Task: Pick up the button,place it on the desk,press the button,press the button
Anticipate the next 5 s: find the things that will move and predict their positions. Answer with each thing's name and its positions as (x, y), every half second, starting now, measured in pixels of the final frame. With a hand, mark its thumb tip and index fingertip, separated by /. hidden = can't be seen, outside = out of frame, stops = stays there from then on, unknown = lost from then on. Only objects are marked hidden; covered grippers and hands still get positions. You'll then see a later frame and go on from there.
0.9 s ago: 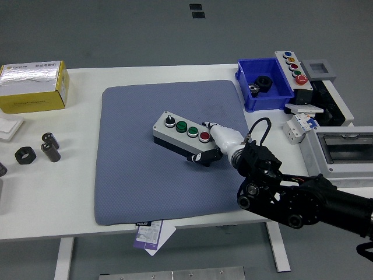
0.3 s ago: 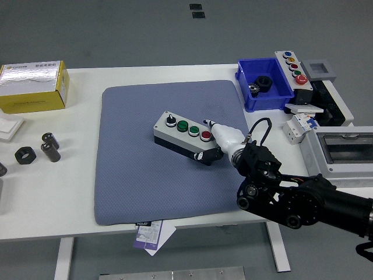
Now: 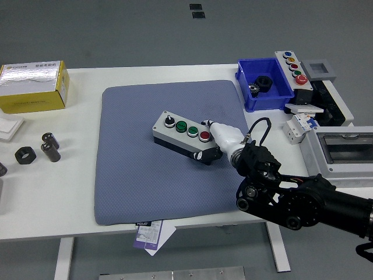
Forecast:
grey push-button control box: (184, 136) (180, 132) (175, 142) (175, 166) (181, 174) (184, 174) (187, 174) stops
white and black robot hand: (191, 155)/(202, 123) (187, 152)/(196, 118) (186, 161)/(187, 124) (191, 181)/(182, 145) (194, 190)/(189, 153) (197, 186)/(189, 151) (203, 168)/(194, 140) (215, 142)/(203, 117) (237, 128)/(222, 103) (243, 150)/(225, 132) (231, 172)/(212, 160)

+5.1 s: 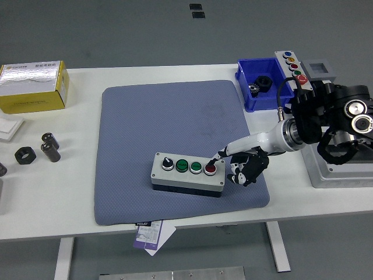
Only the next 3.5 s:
white and black robot hand: (228, 176)/(209, 165) (230, 179)/(212, 170) (230, 162)/(210, 150) (233, 117)/(226, 94) (250, 102)/(253, 80) (273, 101)/(282, 87) (284, 107)/(288, 91) (282, 108)/(284, 91)

